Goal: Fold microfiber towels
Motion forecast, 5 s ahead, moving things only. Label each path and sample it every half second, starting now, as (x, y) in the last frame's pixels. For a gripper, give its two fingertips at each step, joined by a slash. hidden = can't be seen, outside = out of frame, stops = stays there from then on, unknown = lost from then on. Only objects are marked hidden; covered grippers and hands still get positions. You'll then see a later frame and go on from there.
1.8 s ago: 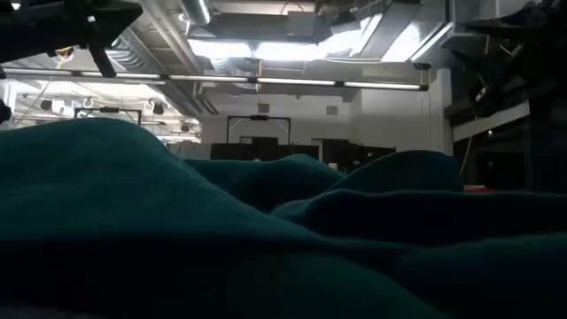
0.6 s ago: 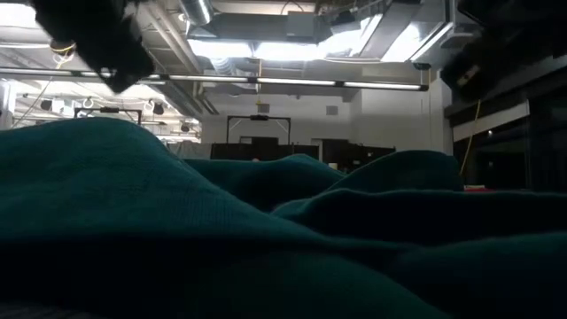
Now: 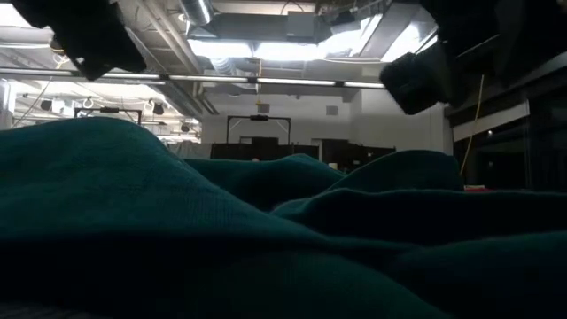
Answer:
teal cloth towel: (266, 226) (266, 226) (273, 231) (279, 236) (279, 236) (279, 236) (279, 236) (279, 236) (280, 236) (282, 237) (297, 238)
robot's left gripper: (142, 70)/(142, 68) (124, 53)/(123, 51) outside (165, 48)/(164, 48) outside (477, 137)/(477, 136) (462, 151)/(462, 149) (428, 167)/(420, 169) (515, 168)/(520, 166) (497, 284)/(497, 294) (435, 294)/(435, 294)
robot's right gripper: (498, 87)/(450, 107) (470, 166)/(423, 178) (513, 203)/(509, 204) outside outside/(523, 123) outside outside outside/(539, 103) outside outside outside

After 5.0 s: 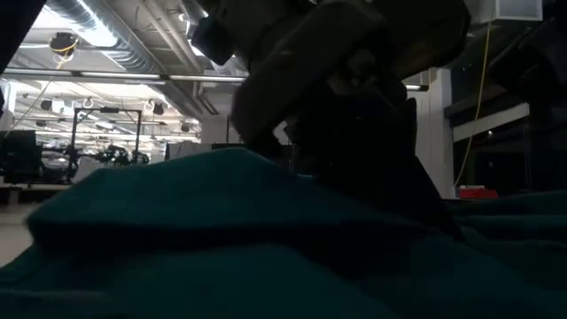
teal cloth towel: (297, 238) (306, 240) (297, 229) (275, 218) (266, 216) (266, 220) stops
robot's left gripper: (435, 294)/(435, 294) (384, 182)/(384, 182) (327, 173)/(327, 173) (288, 123)/(288, 123) (271, 113)/(271, 112) (303, 40)/(303, 38) (283, 43)/(280, 33) (301, 49)/(293, 40) (306, 19)/(299, 8) (344, 82)/(337, 81) (308, 113)/(299, 115)
robot's right gripper: outside outside/(564, 78) outside/(537, 74) outside/(516, 63) (546, 19)/(491, 70) (547, 9)/(489, 65) outside/(494, 55) outside/(455, 49) outside/(441, 51) outside/(454, 46) outside/(464, 41)

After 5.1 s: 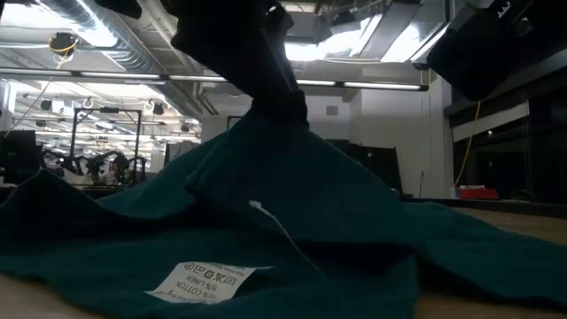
teal cloth towel: (266, 224) (264, 225) (289, 216) (239, 194) (196, 183) (196, 200) (217, 208) (289, 206) (294, 207) (279, 210) (270, 211)
robot's left gripper: (302, 117)/(295, 119) (280, 115)/(280, 115) (196, 115)/(196, 115) (159, 100)/(161, 100) (181, 9)/(181, 8) (191, 79)/(191, 79) (161, 110)/(163, 110) (143, 112)/(144, 113) (147, 96)/(148, 96) (127, 93)/(127, 92) (102, 151)/(102, 151)
robot's right gripper: outside/(464, 42) outside/(471, 33) outside/(435, 32) outside/(427, 28) outside/(378, 59) (368, 90)/(334, 142) (336, 203)/(320, 234) outside (372, 130)/(361, 180) (387, 150)/(367, 207) outside/(394, 66)

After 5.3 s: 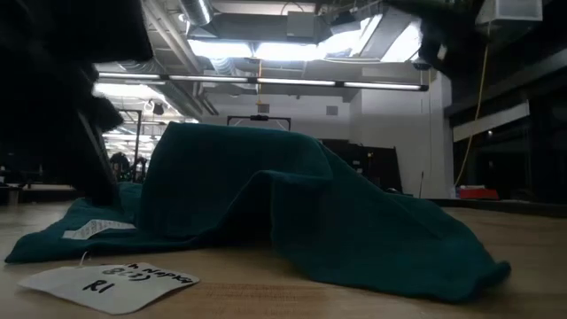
teal cloth towel: (270, 211) (261, 229) (270, 236) (279, 243) (279, 243) (279, 243) (278, 242) (274, 237) (270, 229) stops
robot's left gripper: (112, 203)/(112, 203) outside (67, 24)/(67, 24) (170, 50)/(170, 50) (175, 56)/(175, 56) (171, 41)/(171, 41) (170, 29)/(170, 28) (152, 25)/(152, 25) (134, 30)/(134, 30) (60, 98)/(59, 98) outside
robot's right gripper: outside/(382, 1) outside outside/(414, 42) (322, 108)/(329, 136) (287, 178)/(297, 195) (289, 192)/(302, 202) (298, 207)/(311, 209) (339, 214)/(349, 209) (370, 199)/(377, 196) outside/(396, 23) outside/(443, 8)

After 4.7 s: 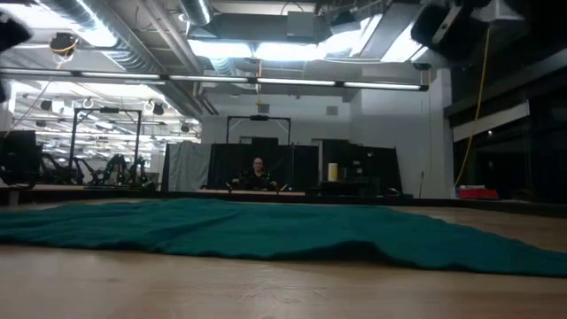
teal cloth towel: (270, 229) (270, 230) (270, 230) (284, 237) (285, 237) (285, 237) (285, 237) (285, 237) (285, 237) (285, 240) (284, 243)
robot's left gripper: outside (25, 140)/(24, 140) (94, 162)/(94, 161) (121, 162)/(120, 162) (30, 140)/(30, 140) outside outside outside outside outside outside
robot's right gripper: outside (407, 90)/(393, 117) (403, 214)/(399, 223) (530, 252)/(514, 257) (535, 97)/(508, 123) outside outside outside outside outside outside

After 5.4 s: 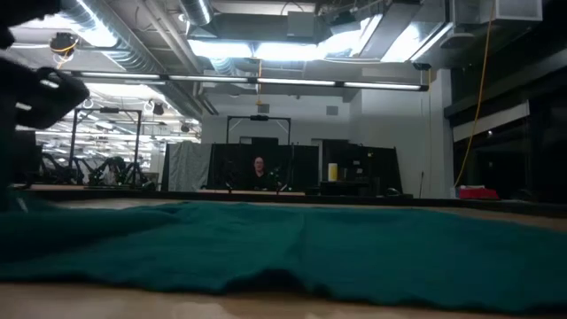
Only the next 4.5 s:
teal cloth towel: (283, 246) (301, 197) (313, 179) (307, 176) (306, 186) (306, 200) (306, 211) stops
robot's left gripper: outside (96, 140)/(96, 140) (180, 113)/(180, 113) (185, 114)/(185, 114) (190, 117)/(193, 116) (192, 102)/(196, 101) (236, 123)/(236, 123) (211, 167)/(211, 167) (154, 192)/(154, 192) (166, 222)/(166, 222)
robot's right gripper: outside (545, 164)/(545, 164) (437, 129)/(437, 129) (434, 124)/(434, 124) (429, 134)/(431, 131) (419, 122)/(426, 118) (457, 88)/(456, 92) (520, 97)/(515, 105) (499, 3)/(494, 15) outside

